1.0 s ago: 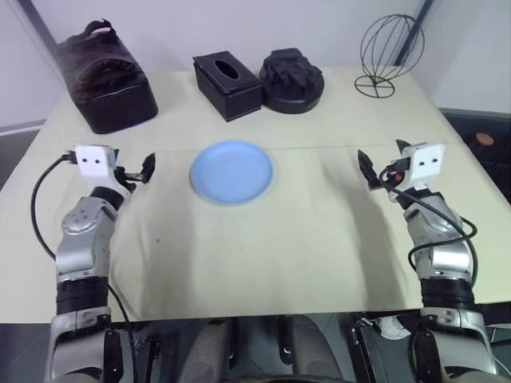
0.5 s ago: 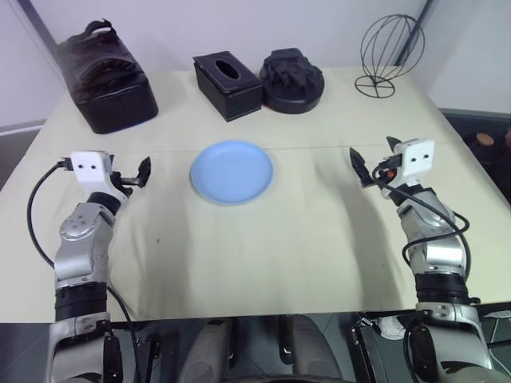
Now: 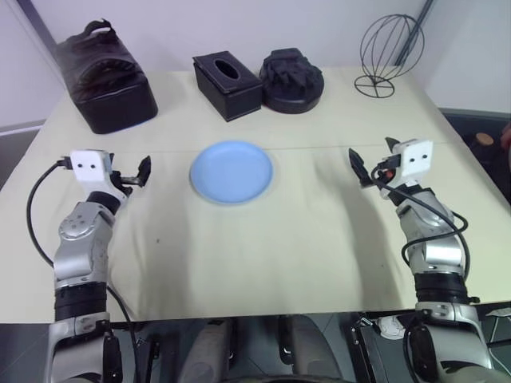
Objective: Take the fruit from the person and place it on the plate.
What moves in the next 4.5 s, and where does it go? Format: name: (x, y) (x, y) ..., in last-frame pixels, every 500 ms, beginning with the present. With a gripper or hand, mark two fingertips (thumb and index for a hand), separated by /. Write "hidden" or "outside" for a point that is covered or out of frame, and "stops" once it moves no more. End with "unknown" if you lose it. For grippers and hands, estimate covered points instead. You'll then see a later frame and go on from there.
orange fruit: hidden hidden (323, 93) (323, 96) (328, 99) (332, 102) (302, 119) (248, 144) (228, 179) (224, 184)
left gripper: (149, 155)/(113, 153) (149, 155)/(113, 152) (149, 155)/(112, 152) (157, 156)/(123, 148) (182, 160)/(154, 143) (207, 164)/(184, 138) (204, 172)/(180, 148) (192, 184)/(166, 164) (187, 184)/(159, 166) (152, 173)/(118, 164)
right gripper: (349, 148)/(385, 137) (349, 148)/(385, 138) (348, 150)/(384, 139) (342, 144)/(377, 133) (327, 126)/(363, 116) (312, 108)/(348, 98) (278, 119)/(310, 109) (227, 147)/(255, 135) (221, 153)/(245, 136) (294, 135)/(323, 118)
person's hand: outside outside (331, 74)/(291, 93) (332, 78)/(292, 98) (337, 83)/(294, 100) (342, 87)/(297, 102) (391, 108)/(355, 117) (469, 139)/(452, 137) (483, 148)/(469, 144) (496, 150)/(485, 144)

